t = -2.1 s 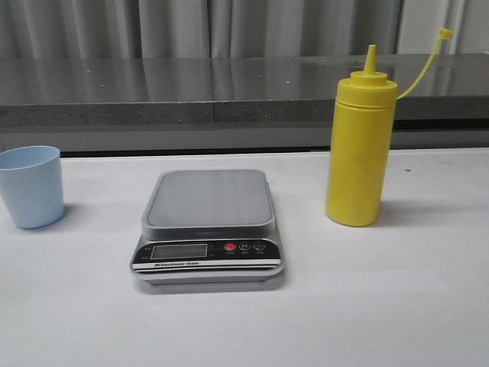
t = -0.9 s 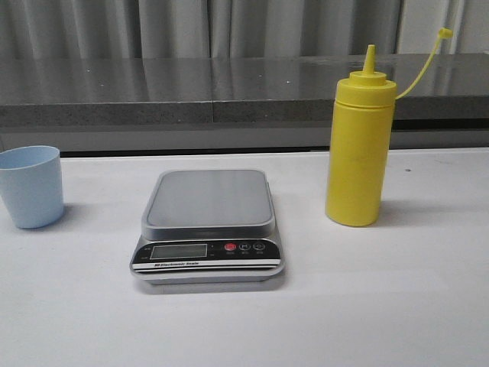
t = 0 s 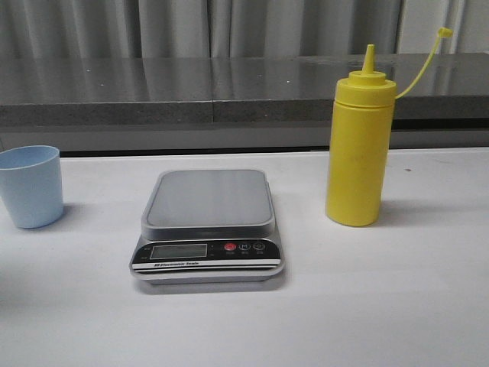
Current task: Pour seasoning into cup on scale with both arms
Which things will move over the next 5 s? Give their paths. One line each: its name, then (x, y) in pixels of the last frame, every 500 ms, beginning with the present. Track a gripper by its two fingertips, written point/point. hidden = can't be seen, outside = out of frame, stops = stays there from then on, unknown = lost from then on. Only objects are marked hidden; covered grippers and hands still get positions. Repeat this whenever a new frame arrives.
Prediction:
light blue cup: (31, 187) (31, 187) (31, 187) (31, 187) (34, 176) (68, 125) (187, 70) (210, 142) (209, 152) (208, 159) (208, 159)
robot's left gripper: outside outside outside/(9, 153) outside/(9, 168) outside (25, 92)/(26, 92) (164, 39)/(164, 39) (198, 112)/(198, 112) (196, 127)/(201, 128) (187, 123)/(205, 125) (171, 51)/(188, 52)

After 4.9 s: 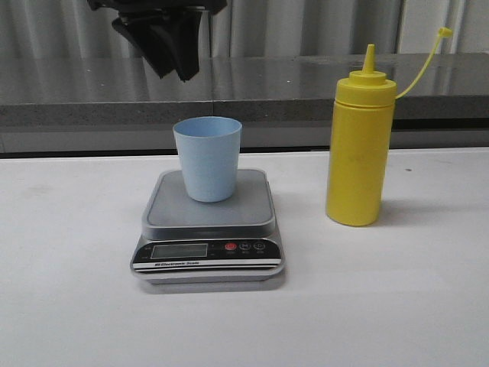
robot's left gripper: (174, 70)/(193, 71) outside outside outside outside outside outside outside outside outside outside
robot's right gripper: outside outside outside outside outside outside outside (479, 66)/outside (378, 117)/(432, 112) (356, 145)/(407, 143) (331, 138)/(377, 138)

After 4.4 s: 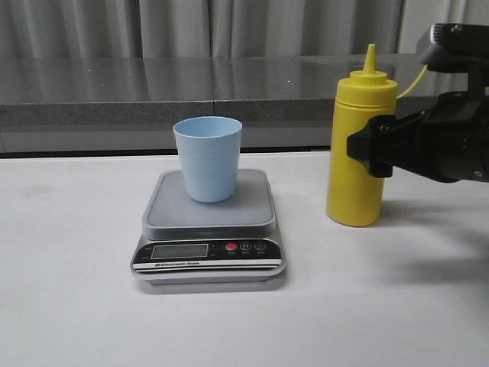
yellow squeeze bottle: (360, 145) (361, 145) (363, 144) (355, 126) (343, 99) (321, 76) (300, 64) (300, 59) (324, 40) (359, 50) (369, 89)
robot's right gripper: (361, 147)/(413, 145) (333, 137)/(379, 136) (333, 135)/(372, 135) (332, 104)/(372, 94) (306, 110)/(324, 72) (295, 92)/(291, 48) (284, 104)/(262, 64) (286, 78)/(260, 40) (294, 76)/(294, 31) (334, 47)/(366, 19) (336, 80)/(374, 69)

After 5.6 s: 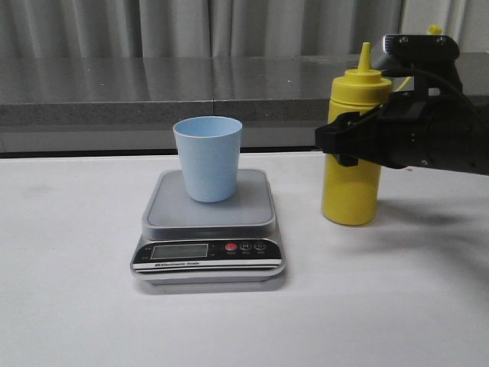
robot's right gripper: (323, 135)/(359, 132) (324, 138)/(368, 137) (346, 124)/(394, 124) (408, 107)/(455, 109) outside outside outside outside outside stops

